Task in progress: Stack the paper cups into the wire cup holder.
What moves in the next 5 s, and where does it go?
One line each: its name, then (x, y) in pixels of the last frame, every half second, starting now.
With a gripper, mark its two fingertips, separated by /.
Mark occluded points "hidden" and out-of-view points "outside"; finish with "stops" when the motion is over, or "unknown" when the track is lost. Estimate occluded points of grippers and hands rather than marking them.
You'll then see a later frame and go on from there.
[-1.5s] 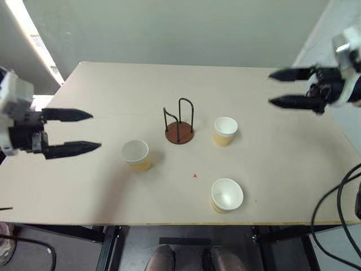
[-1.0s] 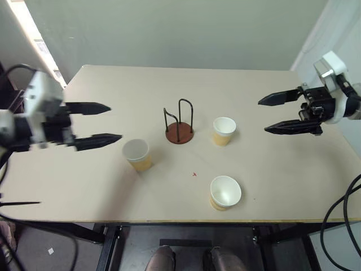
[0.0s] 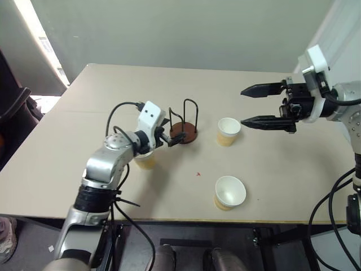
wire cup holder with wooden base: (184, 124) (185, 125) (186, 126) (200, 142) (204, 170) (206, 173) (204, 173) (203, 173) (202, 173) (202, 173) (200, 174)
yellow paper cup: (230, 193) (230, 194) (231, 194) (232, 194) (232, 194) (232, 194) (231, 193) (231, 193) (231, 194) (251, 174) (221, 126)
left gripper: (170, 120)/(186, 134) (175, 122)/(186, 132) (181, 124)/(186, 130) (193, 141)/(193, 145) (196, 167)/(197, 171) (193, 169)/(194, 179) (181, 165)/(183, 185) (170, 162)/(173, 190) (164, 158)/(168, 191) (158, 152)/(163, 183) (160, 150)/(165, 180)
right gripper: (240, 94)/(240, 122) (241, 100)/(242, 128) (242, 106)/(244, 135) (241, 116)/(246, 146) (240, 146)/(248, 175) (240, 150)/(247, 179) (236, 165)/(246, 195) (232, 180)/(245, 211) (227, 193)/(235, 211) (257, 178)/(256, 185) (232, 129)/(229, 139)

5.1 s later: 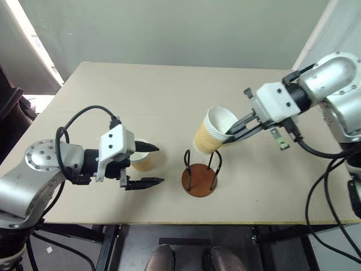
yellow paper cup: (215, 129) (207, 144) (199, 159) (194, 168) (194, 168) (193, 168) (191, 168) (192, 168) (192, 169) (190, 168) (189, 168)
yellow paper cup: (224, 132) (224, 132) (224, 131) (223, 131) (223, 131) (222, 124) (211, 113) (202, 139) (199, 151) (193, 160) (191, 164)
yellow paper cup: (139, 155) (139, 155) (139, 155) (138, 155) (137, 155) (137, 155) (134, 156) (135, 156) (135, 156) (132, 156) (131, 156)
left gripper: (160, 150)/(165, 180) (161, 146)/(167, 175) (162, 143)/(169, 171) (160, 147)/(167, 176) (157, 150)/(164, 179) (156, 150)/(163, 180) (159, 147)/(164, 177) (157, 145)/(163, 175) (157, 146)/(162, 175) (140, 137)/(148, 165) (131, 137)/(137, 164)
right gripper: (226, 133)/(222, 143) (222, 119)/(220, 135) (219, 105)/(219, 127) (220, 110)/(222, 131) (222, 123)/(222, 134) (227, 119)/(225, 126) (229, 103)/(225, 113) (212, 134)/(209, 142) (206, 142)/(207, 152) (203, 135)/(212, 160) (195, 123)/(205, 156)

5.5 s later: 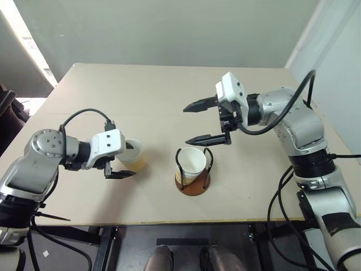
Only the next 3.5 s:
yellow paper cup: (190, 169) (191, 168) (194, 168) stops
yellow paper cup: (191, 164) (193, 164) (196, 163) stops
yellow paper cup: (131, 155) (131, 155) (166, 93) (188, 117) (195, 139) (198, 153) (198, 159) (198, 159)
left gripper: (134, 148)/(136, 173) (133, 157)/(136, 163) (158, 95)/(169, 107) (182, 118)/(184, 134) (195, 140)/(187, 159) (194, 140)/(178, 169) (168, 131)/(158, 162) (112, 138)/(111, 164)
right gripper: (183, 111)/(185, 142) (185, 112)/(188, 144) (236, 113)/(245, 146) (243, 108)/(250, 141) (243, 111)/(248, 143) (243, 114)/(248, 146) (243, 119)/(251, 151) (264, 117)/(269, 142)

